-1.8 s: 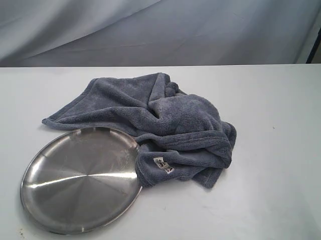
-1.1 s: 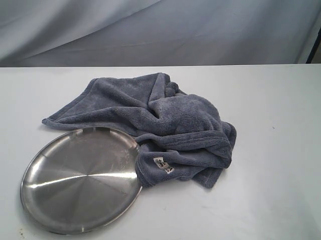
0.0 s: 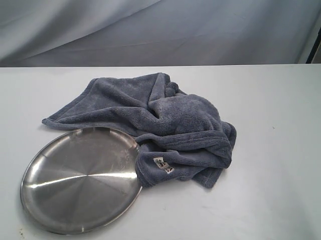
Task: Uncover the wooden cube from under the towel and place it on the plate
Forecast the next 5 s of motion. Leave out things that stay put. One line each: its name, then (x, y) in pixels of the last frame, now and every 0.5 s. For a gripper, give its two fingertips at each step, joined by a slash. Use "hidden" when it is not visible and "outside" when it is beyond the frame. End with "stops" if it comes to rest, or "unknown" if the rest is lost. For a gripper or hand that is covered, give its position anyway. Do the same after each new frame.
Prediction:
robot's right gripper: outside outside outside outside (260, 44)/(260, 44) (193, 114)/(193, 114) (170, 101)/(170, 101) (178, 104)/(178, 104) (200, 88)/(200, 88) (190, 127)/(190, 127) (148, 65)/(148, 65)

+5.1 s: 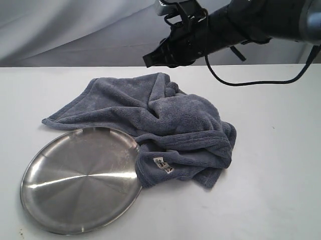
blue-gray towel: (160, 126) (160, 126) (160, 126) (160, 126) (160, 126) (161, 126) (163, 127) (170, 129) (181, 129) (189, 120) (195, 90)
robot's right gripper: (155, 61)/(155, 61) (183, 98)/(183, 98) (198, 115)/(198, 115) (176, 122)/(193, 92) (173, 130)/(192, 102) (183, 113)/(184, 112) (185, 110)/(186, 109) (190, 101)/(191, 100) (198, 82)/(199, 81) (199, 60)/(200, 58) outside

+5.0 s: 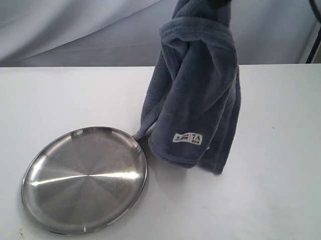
blue-gray towel: (195, 90) (203, 53) (253, 103) (259, 135) (267, 145) (276, 141) (268, 158) (248, 190) (241, 199) (239, 201) (236, 202)
robot's right gripper: outside outside outside (286, 46)/(287, 44) outside outside (310, 38)/(312, 36) (267, 145)/(268, 143) (236, 199)/(237, 198) (222, 199)/(223, 198) (200, 207)/(231, 184)

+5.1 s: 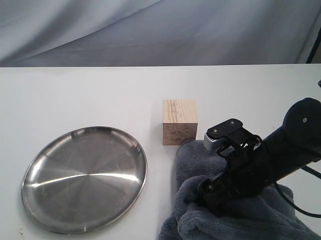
robot's right gripper: (199, 208)/(232, 184) (206, 198)/(235, 164) (204, 159)/(238, 128) (219, 111)/(219, 111) (191, 80)/(191, 80) (167, 132)/(200, 109) (168, 108)/(212, 99) (149, 95)/(189, 95) (155, 105)/(190, 99) (156, 105)/(189, 99) (151, 109)/(191, 101)

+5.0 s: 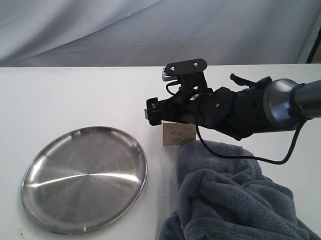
wooden cube: (180, 122) (180, 122) (180, 122) (180, 122) (180, 122) (175, 120) (162, 112) (127, 141) (86, 166) (71, 165) (81, 160)
robot's right gripper: (151, 109)/(191, 101) (153, 108)/(192, 102) (162, 108)/(202, 107) (156, 114)/(195, 109) (159, 119)/(196, 115) (161, 123)/(192, 116) (145, 102)/(176, 83) (92, 156)/(120, 118) (55, 170)/(89, 142) (46, 169)/(78, 141) (65, 158)/(97, 137)

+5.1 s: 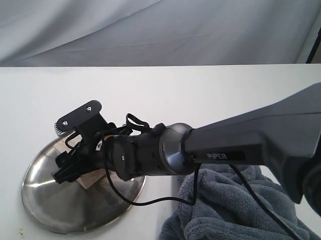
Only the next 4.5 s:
robot's right gripper: (65, 159)/(97, 138) (64, 163)/(96, 141) (60, 169)/(99, 140) (28, 123)/(76, 85) (160, 58)/(169, 46) (275, 55)/(275, 55) outside outside outside outside

